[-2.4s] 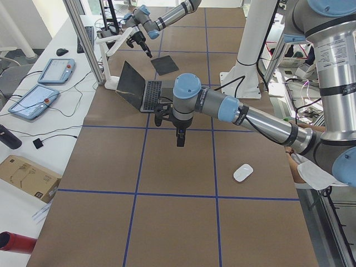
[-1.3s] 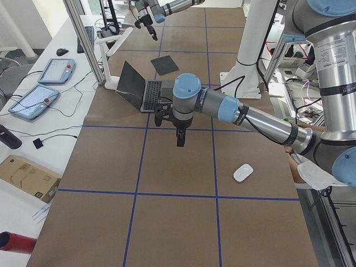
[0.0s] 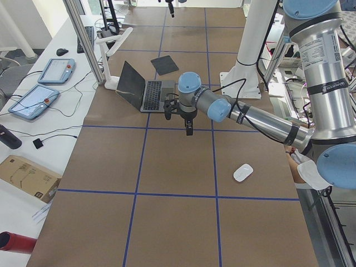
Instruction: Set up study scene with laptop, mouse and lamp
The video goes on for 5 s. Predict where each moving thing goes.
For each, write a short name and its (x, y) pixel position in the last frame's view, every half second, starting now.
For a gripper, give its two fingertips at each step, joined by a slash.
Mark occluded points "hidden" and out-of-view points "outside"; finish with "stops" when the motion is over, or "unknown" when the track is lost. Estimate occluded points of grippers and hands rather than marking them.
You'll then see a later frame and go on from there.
robot's left gripper: (188, 134)/(187, 118) (209, 144)/(202, 129) (225, 162)/(215, 147) (235, 176)/(223, 161) (237, 186)/(225, 171) (239, 197)/(226, 182) (242, 209)/(229, 193) (236, 207)/(224, 191) (237, 195)/(225, 181) (241, 189)/(229, 175) (242, 185)/(230, 172)

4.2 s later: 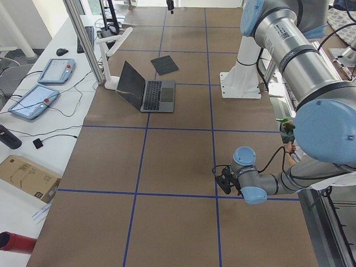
white computer mouse: hidden hidden hidden hidden hidden hidden hidden (243, 164) (241, 159) (235, 151) (222, 139)
robot's left gripper: (239, 192)/(228, 178) (241, 187)/(229, 174) (243, 184)/(231, 172) (247, 180)/(235, 169) (248, 179)/(236, 168) (248, 175)/(240, 167) (249, 170)/(240, 163) (249, 162)/(241, 155) (247, 157)/(240, 149) (238, 152)/(233, 143) (226, 144)/(223, 135)

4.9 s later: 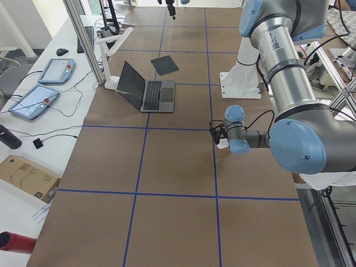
white computer mouse: (226, 143) (212, 130) (199, 116) (186, 97) (176, 83) (167, 70) (162, 62) (164, 62) (166, 62) (166, 63) (167, 64)
robot's left gripper: (230, 147)/(226, 138) (216, 135)/(213, 127) (201, 122)/(200, 114) (188, 101)/(187, 94) (175, 83)/(175, 76) (166, 70)/(166, 65) (163, 65)/(163, 60) (165, 64)/(165, 59) (167, 65)/(167, 61) stops

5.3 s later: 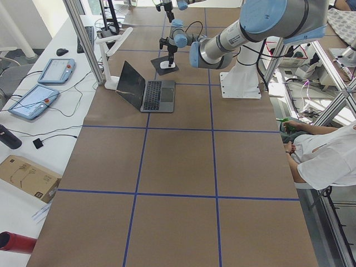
robot's left gripper: (169, 67)/(169, 61) (169, 65)/(169, 57) (169, 71)/(169, 63) (162, 87)/(164, 78) (151, 110)/(156, 99) (139, 144)/(146, 130) (135, 186)/(142, 166) (142, 203)/(149, 182) (152, 210)/(158, 189) (153, 211)/(159, 190) (150, 210)/(156, 189)
robot's right gripper: (173, 25)/(171, 22) (173, 25)/(170, 22) (172, 24)/(169, 21) (170, 19)/(167, 15) (170, 14)/(168, 11) (177, 10)/(176, 6) (178, 5)/(177, 1) stops

